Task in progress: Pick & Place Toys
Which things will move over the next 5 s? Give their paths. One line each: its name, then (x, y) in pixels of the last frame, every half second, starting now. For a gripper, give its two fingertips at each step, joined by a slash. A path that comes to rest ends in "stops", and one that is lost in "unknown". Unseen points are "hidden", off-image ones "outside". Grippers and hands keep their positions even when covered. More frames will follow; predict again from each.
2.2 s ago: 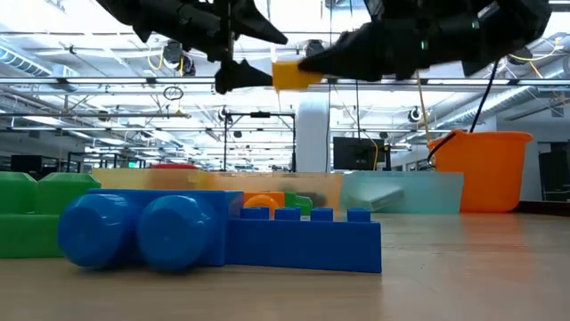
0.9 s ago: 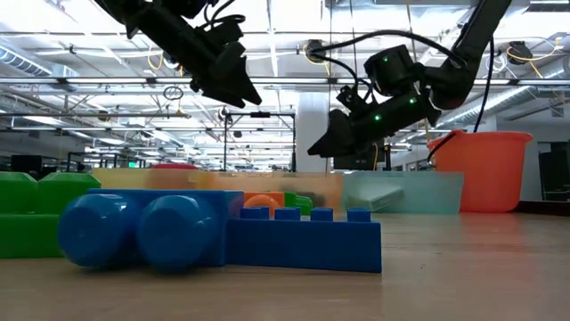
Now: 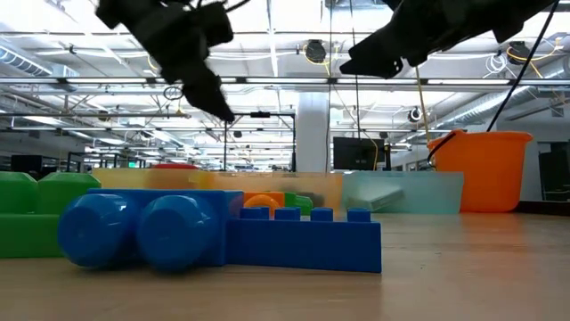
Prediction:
dark green block: hidden hidden hidden (242, 193) (265, 173) (281, 135) (287, 127) (287, 127) (296, 117) (310, 89) (315, 128)
light green block: (297, 205) (297, 205) (305, 205) (313, 205) (319, 205) stops
robot's left gripper: (236, 120)/(227, 101) (233, 163)/(206, 171) (228, 207)/(199, 225) (240, 204)/(228, 211) (266, 179)/(263, 185) (280, 139)/(280, 144) (286, 131)/(286, 136) (287, 130)/(286, 136) (293, 119)/(295, 125) (284, 78)/(290, 72) (283, 88)/(290, 75)
robot's right gripper: (349, 63)/(341, 76) (351, 64)/(342, 76) (355, 71)/(346, 83) (350, 69)/(343, 80) (332, 96)/(326, 102) (294, 130)/(293, 127) (287, 130)/(288, 126) (288, 131)/(289, 128) (292, 124)/(293, 124) (320, 80)/(321, 84) (317, 135)/(321, 137)

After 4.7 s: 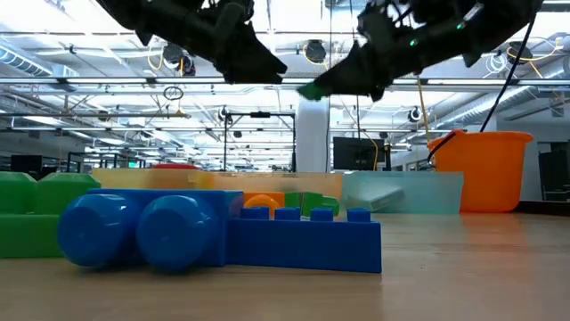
dark green block: (313, 91) (316, 153) hidden hidden hidden hidden hidden hidden hidden hidden hidden
red block: hidden hidden hidden hidden hidden hidden hidden (187, 201) (278, 204) (332, 206) (332, 206)
robot's left gripper: (283, 80)/(287, 69) (284, 90)/(291, 76) (289, 78)/(296, 62) (254, 109)/(241, 91) (117, 154)/(76, 135) (90, 209)/(44, 210) (156, 204)/(142, 212) (175, 202)/(164, 206) (212, 189)/(210, 190) (248, 168)/(251, 162) (249, 167)/(251, 161)
robot's right gripper: (318, 92)/(321, 97) (318, 154)/(323, 156) (323, 158)/(333, 160) (341, 91)/(341, 101) (343, 80)/(343, 91) (343, 80)/(343, 91) (343, 81)/(343, 91) (343, 82)/(344, 91) (346, 85)/(345, 94) (381, 185)/(363, 183) (438, 220)/(408, 214)

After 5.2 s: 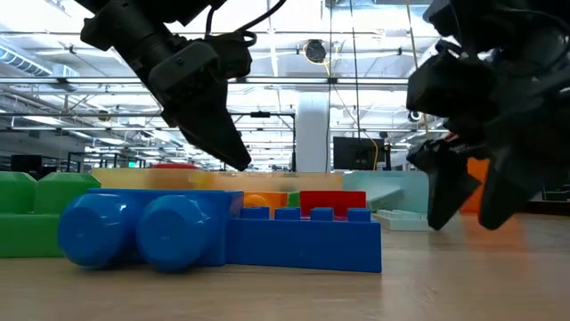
pale flat brick: (401, 220) (373, 219) (364, 214) (361, 211) (358, 204) (343, 142) (327, 95) (318, 93) (311, 97) (275, 134) hidden
red block: (332, 206) (309, 205) (304, 205) (303, 205) (299, 205) (295, 205) stops
robot's left gripper: (249, 167)/(251, 161) (248, 167)/(250, 162) (249, 167)/(250, 162) (249, 167)/(250, 162) (254, 163)/(256, 157) (308, 94)/(319, 71) (307, 98)/(322, 74) (306, 105)/(319, 86) (311, 94)/(314, 91) (267, 124)/(270, 124) (242, 158)/(248, 158)
robot's right gripper: (469, 234)/(429, 236) (383, 176)/(351, 175) (382, 220)/(356, 215) (382, 234)/(362, 230) (370, 225)/(360, 223) (351, 139)/(346, 133) (339, 109)/(337, 103) (324, 105)/(324, 100) (324, 105)/(325, 99) (357, 83)/(359, 82) (359, 103)/(362, 102)

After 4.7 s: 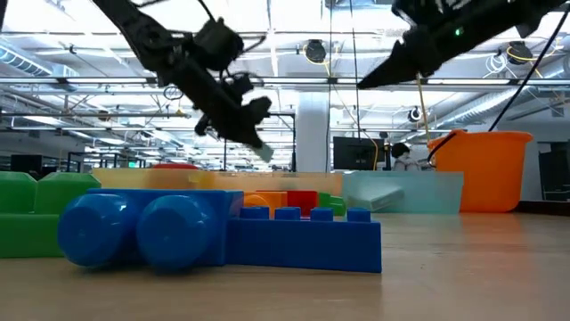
light green block: (330, 205) (330, 205) (330, 205) (330, 205) (329, 203) (326, 185) (331, 129) (325, 116) (326, 110) (320, 103) (310, 96)
robot's left gripper: (258, 146)/(261, 146) (239, 158)/(250, 158) (246, 132)/(263, 125) (258, 121)/(275, 111) (259, 120)/(275, 110) (258, 121)/(276, 109) (315, 110)/(326, 81) (316, 115)/(328, 86) (314, 107)/(325, 79) (310, 114)/(323, 88) (316, 105)/(326, 77)
robot's right gripper: (360, 92)/(363, 91) (359, 103)/(362, 102) (353, 93)/(354, 97) (316, 171)/(310, 171) (322, 220)/(309, 214) (328, 196)/(319, 191) (327, 144)/(328, 125) (320, 132)/(321, 113) (327, 133)/(329, 113) (319, 119)/(323, 100) (306, 107)/(311, 90)

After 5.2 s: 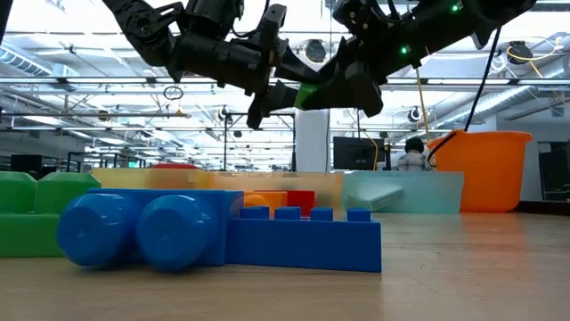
light green block: (309, 95) (283, 85) (264, 159) hidden hidden hidden hidden hidden hidden hidden hidden
robot's left gripper: (319, 98)/(324, 82) (289, 87)/(295, 77) (269, 159)/(278, 155) (264, 158)/(287, 147) (251, 101)/(265, 84) (258, 94)/(272, 79) stops
robot's right gripper: (307, 108)/(312, 91) (347, 75)/(351, 73) (365, 69)/(371, 69) (363, 64)/(365, 68) (354, 63)/(354, 73) (292, 168)/(290, 167) (283, 211)/(280, 207) (292, 225)/(281, 205) (287, 212)/(277, 182) (282, 199)/(272, 166) (267, 147)/(275, 128)

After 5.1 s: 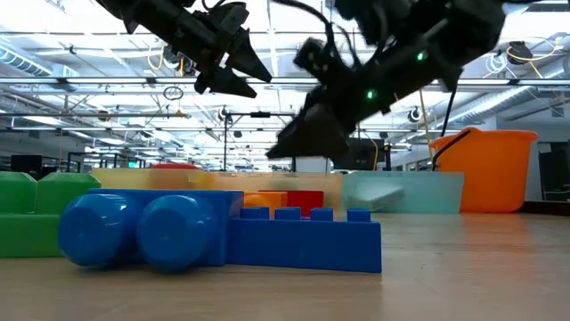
light green block: hidden hidden hidden hidden (293, 134) (303, 103) (309, 96) (310, 96) (312, 157) (335, 196) (341, 202)
robot's left gripper: (258, 95)/(272, 79) (258, 95)/(272, 79) (258, 95)/(272, 79) (258, 95)/(272, 79) (283, 121)/(300, 99) (299, 110)/(312, 80) (306, 93)/(310, 82) (306, 92)/(308, 87) (295, 99)/(295, 99) (296, 106)/(298, 103) (295, 108)/(297, 104)
robot's right gripper: (270, 160)/(278, 145) (274, 209)/(282, 201) (274, 214)/(280, 206) (283, 213)/(284, 206) (307, 142)/(309, 135) (307, 109)/(308, 106) (302, 109)/(302, 108) (302, 109)/(302, 108) (300, 108)/(301, 106) (316, 149)/(320, 144) (334, 208)/(340, 202)

